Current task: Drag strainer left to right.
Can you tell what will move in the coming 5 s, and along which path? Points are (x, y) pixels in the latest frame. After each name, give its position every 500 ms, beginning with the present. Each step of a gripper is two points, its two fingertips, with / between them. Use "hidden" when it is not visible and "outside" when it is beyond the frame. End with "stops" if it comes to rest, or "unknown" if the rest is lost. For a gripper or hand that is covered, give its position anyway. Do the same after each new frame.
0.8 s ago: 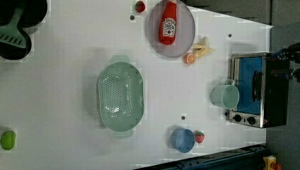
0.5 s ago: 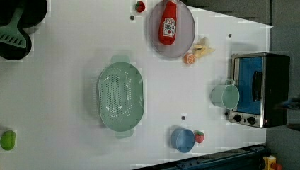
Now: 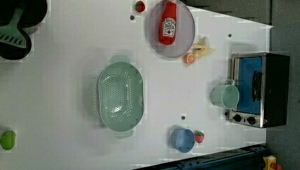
green oval strainer: (121, 97) (121, 97) (121, 97) (121, 97) (121, 97) (124, 96) (139, 94) (153, 91) (172, 89) (186, 90) (197, 90)
black two-finger gripper: outside outside (130, 102)/(139, 127) (128, 96)/(134, 120) (126, 88)/(129, 111) (129, 89)/(132, 111) (144, 86)/(145, 107) (158, 82)/(159, 103) (175, 80)/(175, 99) (187, 79)/(188, 99) (198, 80)/(198, 99)

